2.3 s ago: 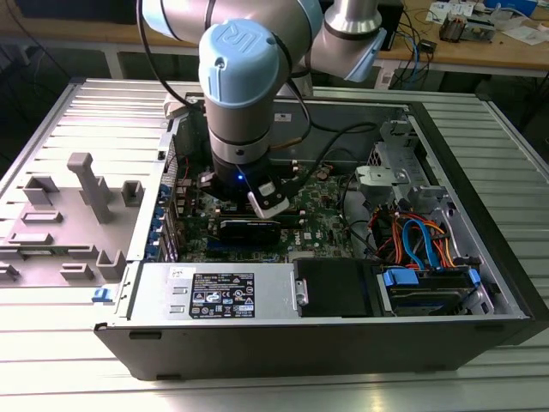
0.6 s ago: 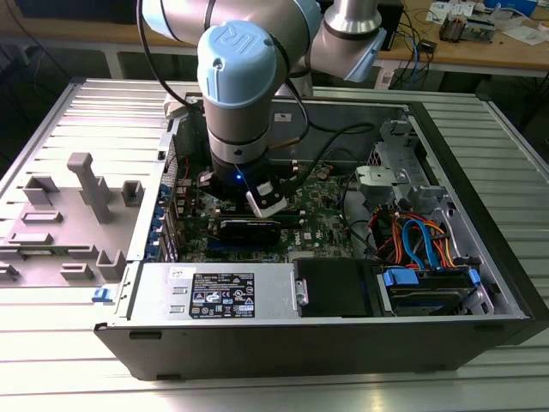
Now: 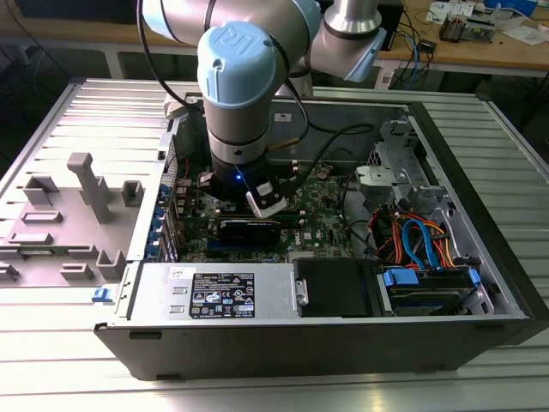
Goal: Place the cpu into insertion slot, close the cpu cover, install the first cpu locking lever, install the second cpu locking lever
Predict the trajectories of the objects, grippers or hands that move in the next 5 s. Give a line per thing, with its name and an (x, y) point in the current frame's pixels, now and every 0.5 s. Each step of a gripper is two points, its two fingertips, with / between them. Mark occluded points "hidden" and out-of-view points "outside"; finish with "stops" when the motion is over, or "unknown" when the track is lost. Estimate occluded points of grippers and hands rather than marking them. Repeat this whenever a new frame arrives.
gripper: (241, 208)/(241, 208) (241, 208)/(241, 208) (241, 207)/(241, 207) (241, 205)/(241, 205) (241, 205)/(240, 205) (241, 207)/(240, 207) (241, 209)/(240, 209) (241, 208)/(240, 208) (240, 204)/(240, 204) (240, 199)/(240, 199) (240, 195)/(240, 195)

